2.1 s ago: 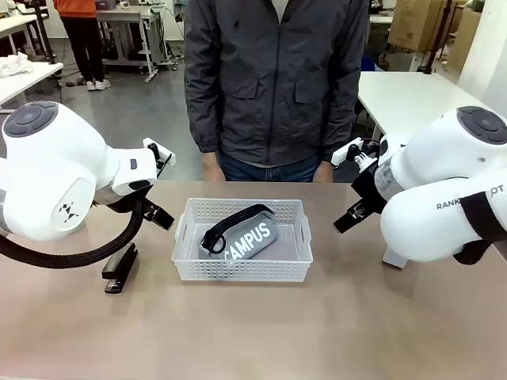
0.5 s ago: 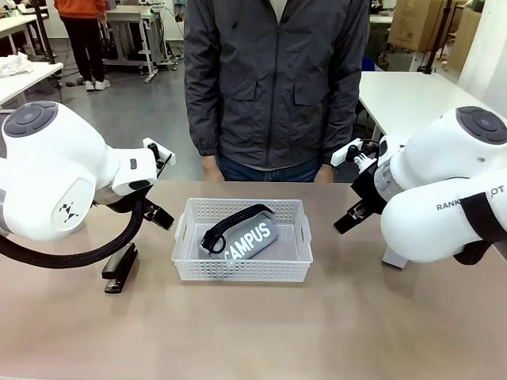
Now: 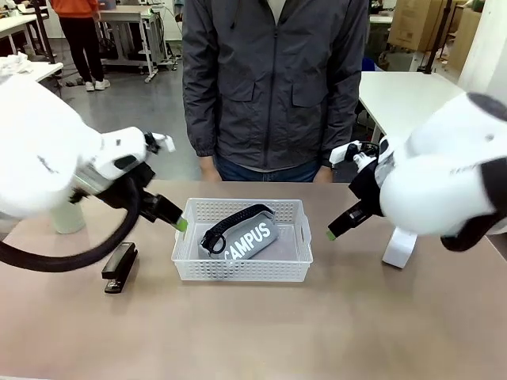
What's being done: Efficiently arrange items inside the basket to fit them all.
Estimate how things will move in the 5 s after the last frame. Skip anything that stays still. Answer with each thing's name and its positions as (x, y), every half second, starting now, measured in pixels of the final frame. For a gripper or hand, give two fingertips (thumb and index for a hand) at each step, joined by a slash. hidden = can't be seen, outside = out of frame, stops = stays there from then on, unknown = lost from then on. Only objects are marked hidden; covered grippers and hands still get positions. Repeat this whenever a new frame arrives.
gray CAMPUS pencil pouch: (240, 234) (240, 234) (241, 234) (256, 234) (275, 234) (283, 234) stops
hand on the left: (221, 188)/(215, 199) (230, 170)/(227, 180) (234, 215)/(205, 227) (249, 213)/(222, 226) (266, 195)/(250, 209) (243, 188)/(234, 201) (202, 188)/(197, 199) (199, 188)/(194, 199) (196, 188)/(191, 199) (207, 187)/(201, 199) (221, 187)/(215, 198)
hand on the right: (313, 191)/(318, 201) (296, 170)/(301, 179) (261, 193)/(269, 210) (264, 189)/(271, 206) (277, 176)/(283, 190) (290, 178)/(296, 190) (300, 188)/(305, 199) (298, 188)/(304, 199) (296, 188)/(302, 199) (302, 189)/(308, 200) (309, 190)/(315, 201)
robot's left gripper: (183, 229)/(157, 218) (137, 187)/(114, 201) outside outside outside outside outside stops
robot's right gripper: (358, 219)/(332, 236) (388, 205)/(360, 195) outside outside outside outside outside outside (494, 187)/(458, 161) (446, 213)/(404, 202) (446, 214)/(404, 204)

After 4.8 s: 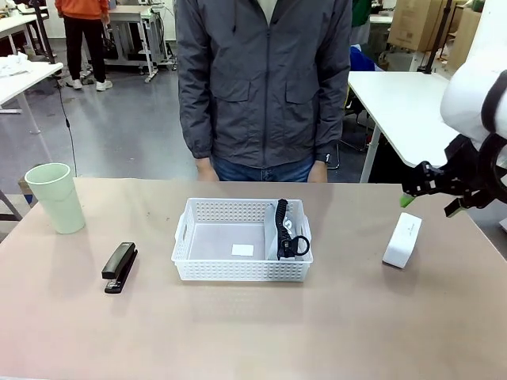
white digital clock: (402, 240) (402, 240) (402, 240) (402, 240) (402, 240) (402, 240) (402, 240) (402, 240) (402, 240) (401, 236) (404, 223)
robot's right gripper: (446, 214)/(404, 203) (449, 218)/(406, 204) (448, 228)/(406, 205) (444, 228)/(403, 205) (444, 237)/(404, 216) (423, 242)/(387, 223) (420, 250)/(384, 233) (422, 251)/(387, 235) (414, 251)/(391, 240) (412, 250)/(392, 241) (407, 232)/(385, 222)

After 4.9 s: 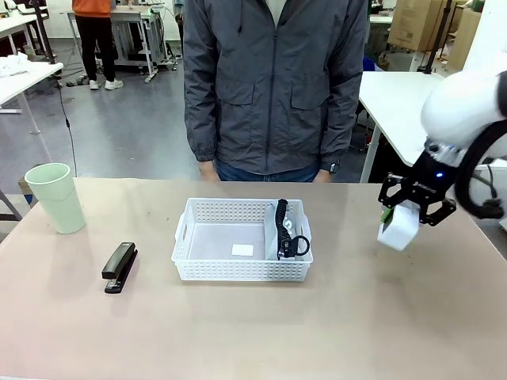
white digital clock: (401, 222) (419, 230) (418, 227) (407, 219) (344, 196) (260, 198) (227, 221) (226, 235) stops
hand on the right: (313, 193)/(318, 203) (313, 193)/(318, 203) (312, 193)/(317, 203) (311, 193)/(317, 203) (310, 193)/(316, 203) (310, 193)/(315, 203) (309, 193)/(314, 203) (309, 193)/(314, 203) (309, 192)/(314, 203) (306, 190)/(312, 201) (287, 182)/(294, 193)
robot's right gripper: (406, 232)/(385, 221) (416, 236)/(399, 234) (414, 229)/(400, 228) (414, 230)/(399, 229) (345, 197)/(330, 204) (261, 196)/(246, 206) (230, 223)/(216, 233) (232, 237)/(219, 247) (240, 229)/(215, 247) (238, 227)/(215, 244) (258, 187)/(230, 201)

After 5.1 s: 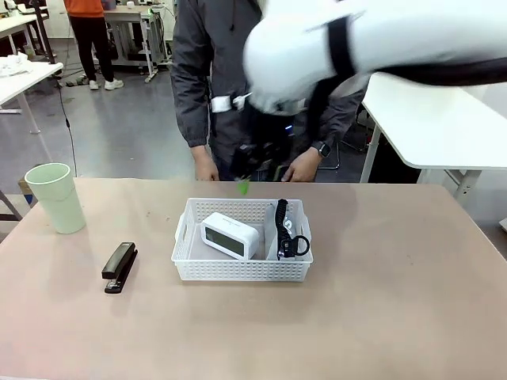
white digital clock: (230, 236) (230, 237) (241, 238) (257, 238) stops
hand on the left: (217, 181)/(211, 192) (215, 194)/(203, 214) (224, 205)/(218, 227) (235, 185)/(241, 200) (216, 164)/(218, 175) (198, 188)/(193, 200) (199, 187)/(194, 199) (210, 186)/(204, 198) (228, 187)/(222, 198) (228, 188)/(222, 199) (222, 188)/(217, 199)
hand on the right: (283, 180)/(289, 191) (244, 190)/(252, 213) (227, 200)/(238, 228) (248, 182)/(253, 202) (277, 162)/(275, 173) (295, 188)/(301, 199) (297, 189)/(303, 200) (304, 189)/(310, 200) (319, 190)/(325, 201) (320, 193)/(325, 203) (315, 194)/(320, 204)
robot's left gripper: outside outside outside outside outside outside outside outside outside (84, 192)/(38, 203) (107, 220)/(62, 220)
robot's right gripper: (273, 179)/(243, 190) (370, 166)/(340, 144) (481, 163)/(479, 116) outside outside stops

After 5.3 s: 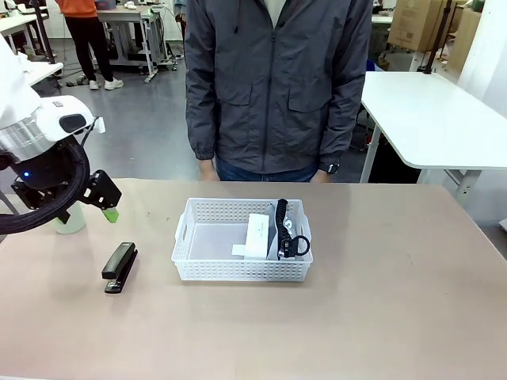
black stapler: (120, 268) (120, 268) (120, 268) (120, 268) (120, 268) (119, 268) (118, 268) (115, 243) (99, 209) (82, 191) (129, 190)
robot's left gripper: (112, 219)/(68, 219) (111, 217)/(66, 217) (129, 233)/(87, 233) (134, 273)/(95, 273) (142, 272)/(103, 272) (128, 270)/(118, 270) (129, 271)/(114, 270) (128, 265)/(113, 264) (123, 198)/(109, 196) (90, 193)/(80, 193) (101, 188)/(91, 187)

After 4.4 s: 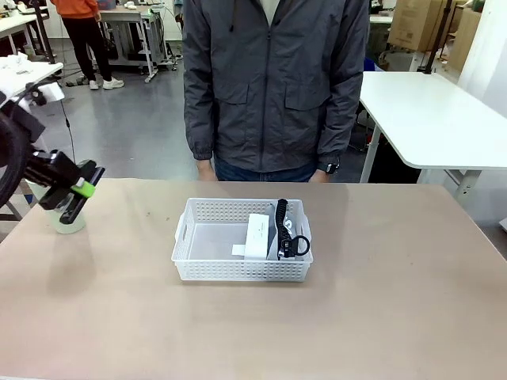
black stapler: (73, 191) (120, 190) (167, 190) (209, 196) (220, 223) (216, 238) (216, 245) stops
hand on the left: (217, 188)/(212, 199) (218, 188)/(212, 199) (218, 188)/(213, 199) (219, 188)/(213, 199) (218, 188)/(213, 199) (218, 188)/(212, 199) (218, 188)/(212, 199) (217, 188)/(212, 199) (218, 187)/(212, 198) (221, 185)/(213, 197) (208, 203)/(204, 224)
hand on the right: (309, 192)/(314, 203) (309, 192)/(315, 203) (310, 192)/(315, 203) (310, 192)/(315, 203) (309, 192)/(315, 203) (308, 192)/(314, 203) (308, 192)/(313, 203) (307, 192)/(312, 203) (302, 190)/(308, 201) (279, 181)/(284, 194) (226, 182)/(224, 202)
robot's left gripper: (91, 192)/(81, 192) (101, 188)/(91, 187) (145, 181)/(133, 178) (223, 202)/(212, 197) (232, 238)/(222, 231) (223, 250)/(214, 243) (224, 254)/(215, 247) (227, 255)/(212, 244) (232, 246)/(208, 229) (193, 171)/(164, 167) (28, 125)/(19, 147)

